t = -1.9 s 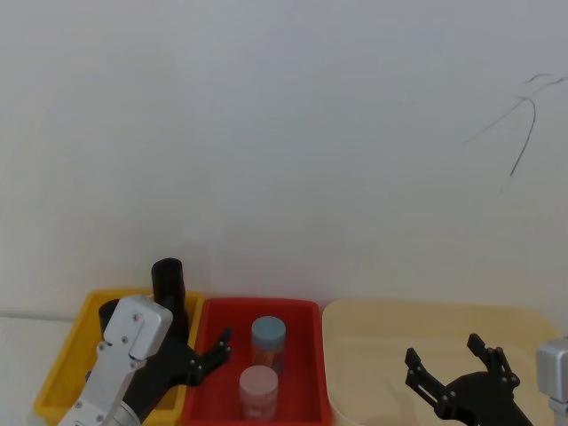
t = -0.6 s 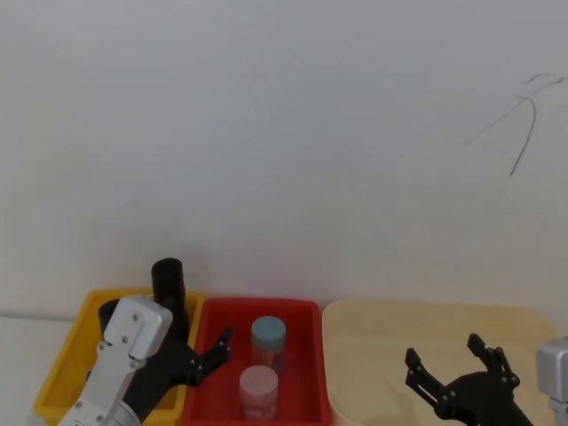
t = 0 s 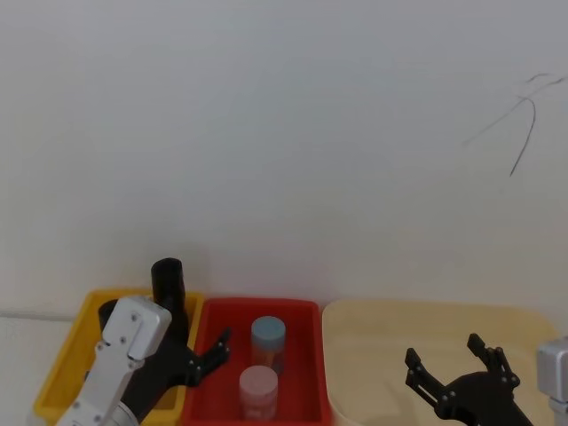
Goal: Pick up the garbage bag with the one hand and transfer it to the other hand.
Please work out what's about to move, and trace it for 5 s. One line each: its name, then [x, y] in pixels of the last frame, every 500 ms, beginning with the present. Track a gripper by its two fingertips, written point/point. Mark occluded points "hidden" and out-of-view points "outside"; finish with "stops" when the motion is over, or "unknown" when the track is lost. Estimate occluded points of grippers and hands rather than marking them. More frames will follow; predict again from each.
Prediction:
robot's left gripper: [172, 301]/[227, 332] [155, 313]/[209, 346] [133, 327]/[186, 360] [111, 329]/[163, 361] [95, 327]/[146, 356] [85, 326]/[136, 354] [82, 325]/[132, 352] [83, 319]/[132, 345] [98, 321]/[146, 344] [112, 322]/[159, 344] [122, 325]/[158, 341]

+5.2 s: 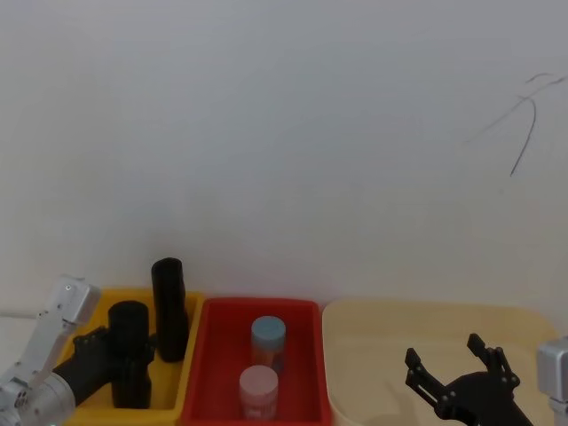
black garbage bag roll: [130, 358] [131, 355] [144, 330] [169, 314] [204, 314] [249, 338] [284, 356] [303, 365] [314, 369] stops
robot's left gripper: [127, 326]/[155, 339] [130, 326]/[152, 337] [141, 298]/[162, 309] [168, 272]/[187, 285] [210, 275]/[226, 291] [263, 297]/[275, 317] [299, 321]/[309, 344] [321, 332]/[329, 357] [334, 337]/[342, 362] [338, 338]/[346, 363] [339, 338]/[348, 365]
robot's right gripper: [409, 352]/[468, 336] [407, 353]/[467, 337] [388, 364]/[444, 338] [363, 390]/[414, 349] outside/[373, 370] outside/[341, 387] outside/[333, 380] outside/[320, 376] outside/[303, 374] outside/[292, 380] [271, 421]/[288, 385]

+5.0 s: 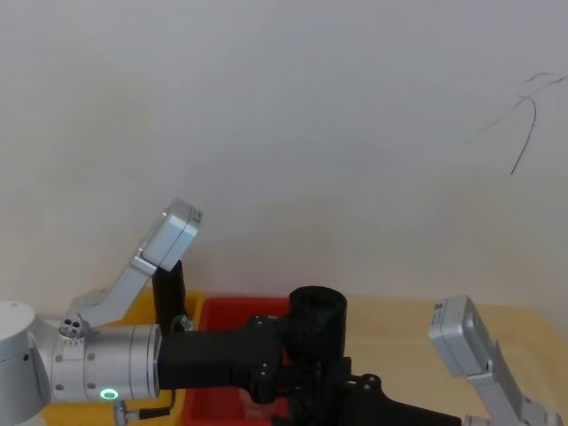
black garbage bag roll: [318, 367] [332, 348] [347, 341] [364, 326] [381, 313] [401, 296] [416, 299] [422, 319] [411, 348] [397, 377] [397, 377]
robot's left gripper: [339, 338]/[348, 365] [335, 327]/[351, 378] [315, 316]/[333, 369] [282, 290]/[309, 333] [243, 265]/[278, 297] [216, 262]/[254, 288] [205, 264]/[244, 287] [206, 272]/[245, 295] [207, 278]/[247, 301] stops
robot's right gripper: [271, 421]/[288, 385] [284, 396]/[303, 364] [312, 361]/[333, 332] [329, 350]/[350, 323] [344, 337]/[365, 314] [372, 310]/[396, 293] [389, 312]/[413, 298] [396, 327]/[419, 314] [390, 338]/[430, 316] [383, 343]/[426, 318] [340, 358]/[379, 325]

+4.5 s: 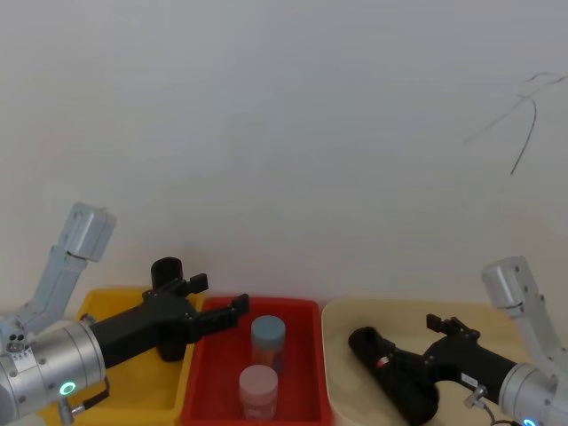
jar with pink lid: [259, 393] [259, 393] [259, 393] [259, 393] [259, 393] [259, 393] [259, 393] [259, 393] [257, 394] [255, 394] [281, 379]
robot's right gripper: [383, 343]/[426, 318] [340, 358]/[379, 325] [285, 379]/[320, 340] [264, 386]/[298, 347] [254, 390]/[286, 351] [253, 394]/[285, 354] [249, 399]/[280, 360] [239, 405]/[269, 366] [231, 410]/[259, 372] [232, 406]/[251, 380] [247, 384]/[267, 358]

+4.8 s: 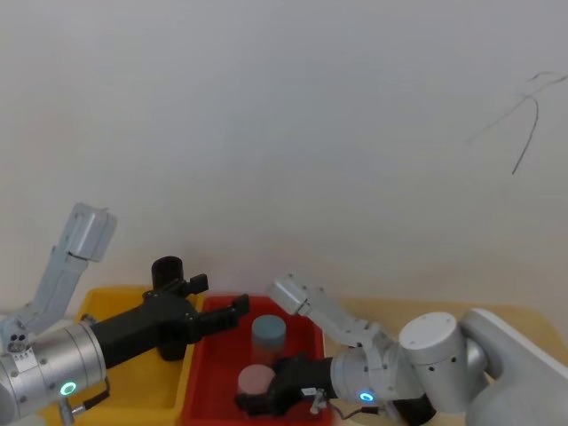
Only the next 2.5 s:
jar with pink lid: [257, 391] [316, 362] [374, 334] [432, 306] [494, 375] [507, 398]
robot's right gripper: [236, 400]/[255, 374] [276, 341]/[299, 318] [338, 285]/[365, 267] [409, 298]/[440, 282] [440, 326]/[490, 304] [443, 325]/[495, 303]

